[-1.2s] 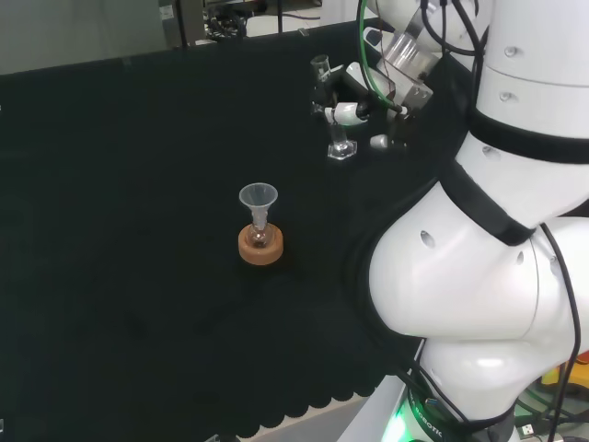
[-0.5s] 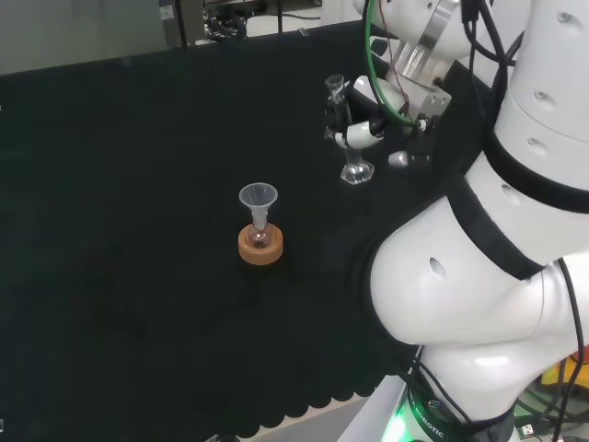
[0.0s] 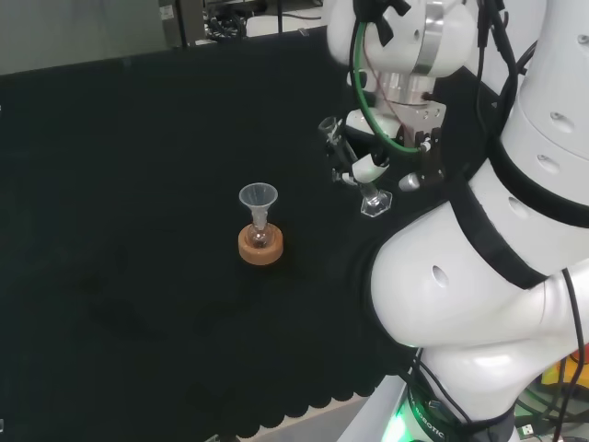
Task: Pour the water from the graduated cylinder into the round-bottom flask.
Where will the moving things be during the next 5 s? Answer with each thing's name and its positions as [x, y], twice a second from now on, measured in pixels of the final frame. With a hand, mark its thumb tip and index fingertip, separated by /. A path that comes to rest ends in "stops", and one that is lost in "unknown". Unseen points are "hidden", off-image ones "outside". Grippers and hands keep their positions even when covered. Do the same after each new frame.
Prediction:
clear glass graduated cylinder: [353, 167] [347, 174] [339, 175] [332, 177] [328, 183] [324, 189] stops
five-fingered robot hand: [346, 178]/[335, 168] [339, 187]/[329, 177] [329, 188]/[322, 179] [322, 189]/[316, 181] [319, 196]/[313, 188] [316, 203]/[311, 195] [316, 207]/[311, 199] [317, 208]/[313, 200] stops

